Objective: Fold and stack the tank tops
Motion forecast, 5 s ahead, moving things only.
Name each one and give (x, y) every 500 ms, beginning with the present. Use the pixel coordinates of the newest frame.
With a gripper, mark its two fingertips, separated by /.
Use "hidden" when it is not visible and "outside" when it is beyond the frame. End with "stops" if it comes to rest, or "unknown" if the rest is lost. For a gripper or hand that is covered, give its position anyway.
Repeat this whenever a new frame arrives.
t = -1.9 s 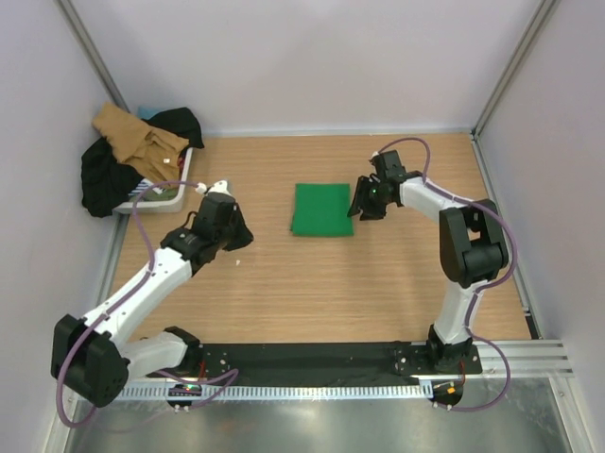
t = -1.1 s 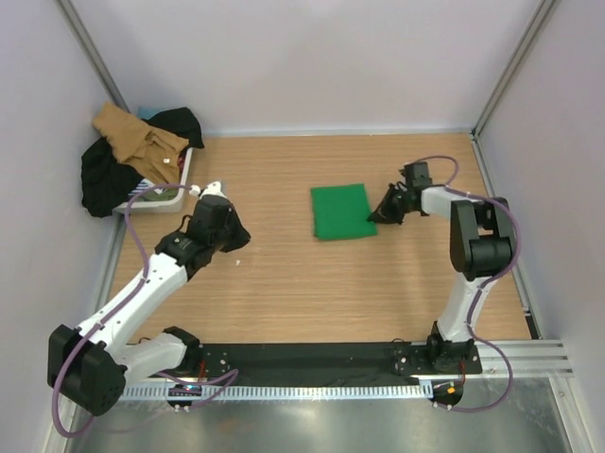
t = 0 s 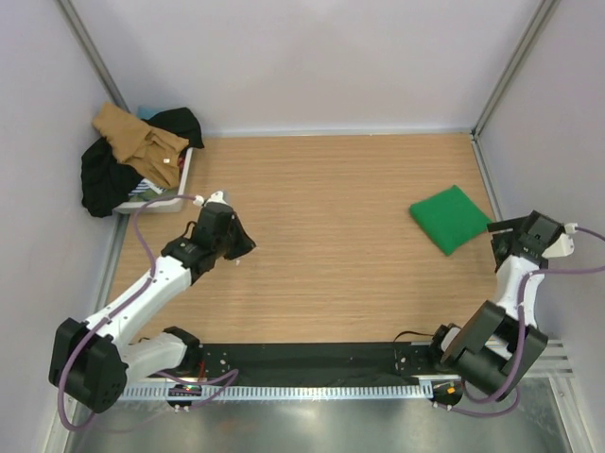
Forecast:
robot's left gripper: (254, 243)/(254, 243) (201, 206)/(219, 189) (156, 151)/(173, 122) (155, 160)/(169, 139) (164, 166)/(164, 166) (150, 140)/(160, 117) (156, 138)/(172, 116) (148, 136)/(166, 112) (142, 128)/(159, 104) (141, 127)/(158, 104) (166, 144)/(184, 123)
robot's right gripper: (492, 229)/(498, 255) (420, 199)/(438, 218) (375, 214)/(397, 226) (375, 215)/(396, 226) (375, 215)/(396, 226) (374, 217)/(395, 227) (374, 219)/(395, 229) (373, 220)/(394, 230) stops

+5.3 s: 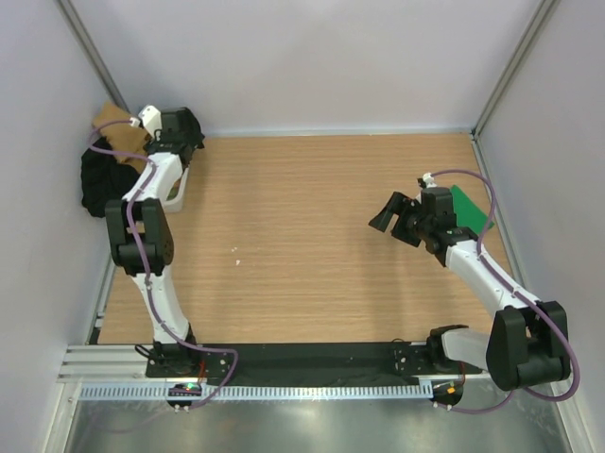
tan tank top: (142, 144) (142, 145) (142, 151) (151, 164) (154, 168) (157, 170) (157, 170) (157, 170) (157, 170) (156, 170) (152, 172)
black garment: (128, 162) (128, 163) (133, 173) (137, 181) (138, 184) stops
robot's left gripper: (174, 158)/(193, 137) (174, 153)/(176, 149) (169, 166)/(169, 165) (159, 166)/(159, 165) (159, 180)/(164, 166) (164, 178)/(170, 166) (165, 198)/(173, 180) (162, 195)/(162, 195) (152, 202)/(160, 181) (161, 209)/(168, 191) (154, 188)/(154, 188)

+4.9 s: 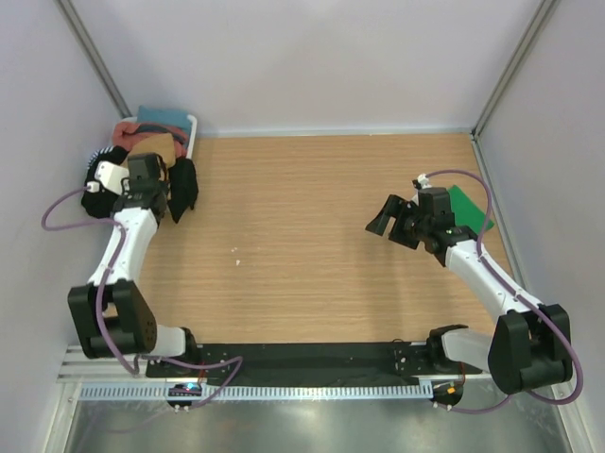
tan tank top: (152, 171) (151, 182) (135, 225) (188, 221) (249, 224) (301, 228) stops
robot's left gripper: (157, 191)/(157, 191) (145, 179)/(146, 179) (91, 159)/(91, 158) (149, 116)/(149, 116) (281, 164)/(306, 146) (219, 202)/(249, 184) (256, 240)/(281, 238) (256, 258)/(278, 257) (263, 263)/(275, 264) (269, 258)/(269, 258) (255, 237)/(255, 237)
robot's right gripper: (367, 228)/(388, 236) (367, 227)/(388, 236) (366, 226)/(386, 235) (366, 223)/(386, 232) (368, 217)/(389, 227) (363, 220)/(384, 228) (338, 246)/(353, 246) (326, 250)/(339, 249) (328, 247)/(328, 247) (329, 244)/(329, 244) (363, 207)/(363, 207)

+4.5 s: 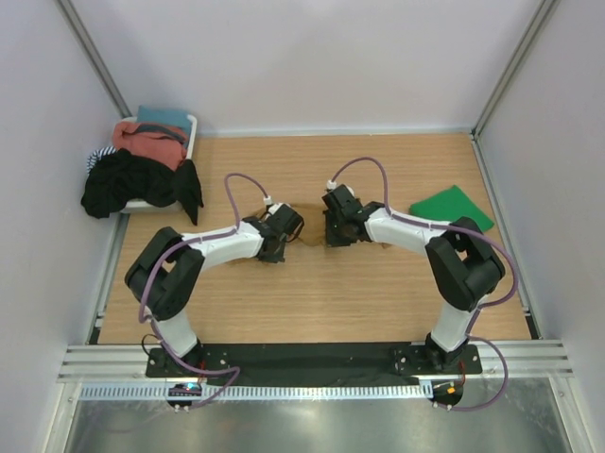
tan tank top: (301, 228) (299, 228) (296, 227) (301, 237) (311, 261) (312, 249) (313, 237) (313, 236) (314, 235) (316, 233) (314, 221)
robot's left gripper: (269, 258)/(269, 258) (255, 237)/(255, 237) (223, 202)/(223, 202) (188, 201)/(189, 201) (230, 205)/(230, 204) (215, 164)/(244, 151) (217, 211)/(246, 199) (231, 242)/(252, 233) (241, 233)/(254, 227) (240, 215)/(243, 214) (227, 204)/(235, 200)
robot's right gripper: (329, 244)/(329, 244) (363, 207)/(363, 207) (375, 180)/(375, 180) (419, 186)/(419, 186) (369, 197)/(369, 197) (354, 139)/(373, 146) (377, 196)/(389, 201) (382, 225)/(391, 229) (385, 229)/(388, 230) (391, 214)/(392, 214) (390, 204)/(395, 206)

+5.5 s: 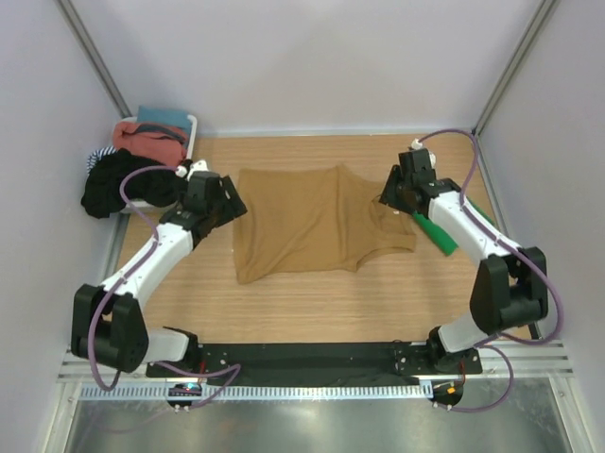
robot's left gripper: (222, 216)/(243, 206) (227, 255)/(247, 246) (229, 265)/(246, 258) (234, 268)/(247, 262) (245, 267)/(247, 266) (235, 263)/(235, 262) (233, 284)/(241, 280) (235, 290)/(251, 282) (237, 297)/(249, 291) (236, 304)/(245, 300) (246, 298)/(252, 296)
robot's right gripper: (380, 201)/(393, 205) (357, 258)/(369, 260) (350, 264)/(362, 266) (354, 267)/(354, 267) (356, 271)/(356, 271) (356, 272)/(356, 272) (359, 275)/(359, 275) (363, 277)/(363, 277) stops

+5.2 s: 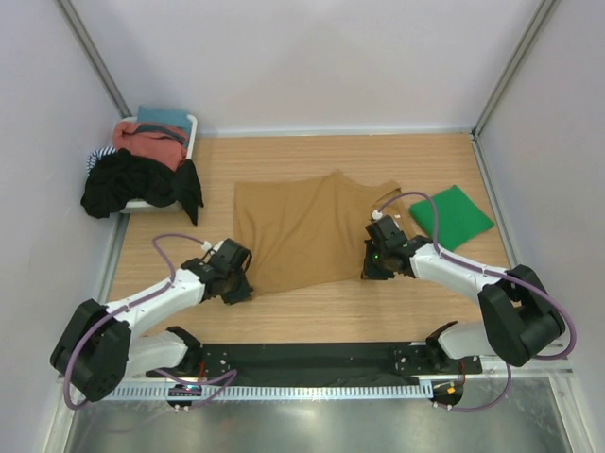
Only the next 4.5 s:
tan tank top: (313, 232) (313, 230) (316, 225) (317, 222) (317, 221) stops
robot's left gripper: (249, 297)/(249, 297) (247, 286)/(248, 286) (241, 264)/(241, 264) (241, 254)/(241, 254) (240, 247)/(241, 247) (242, 242)/(242, 241) (242, 239)/(242, 239) (240, 237)/(241, 237) (236, 233)/(237, 233) (228, 233)/(247, 222)
robot's right gripper: (363, 277)/(363, 277) (361, 267)/(361, 267) (352, 242)/(352, 242) (355, 235)/(355, 235) (355, 230)/(355, 230) (355, 225)/(355, 225) (352, 220)/(352, 220) (354, 220)/(354, 220) (350, 209)/(350, 209) (347, 210)/(358, 210)

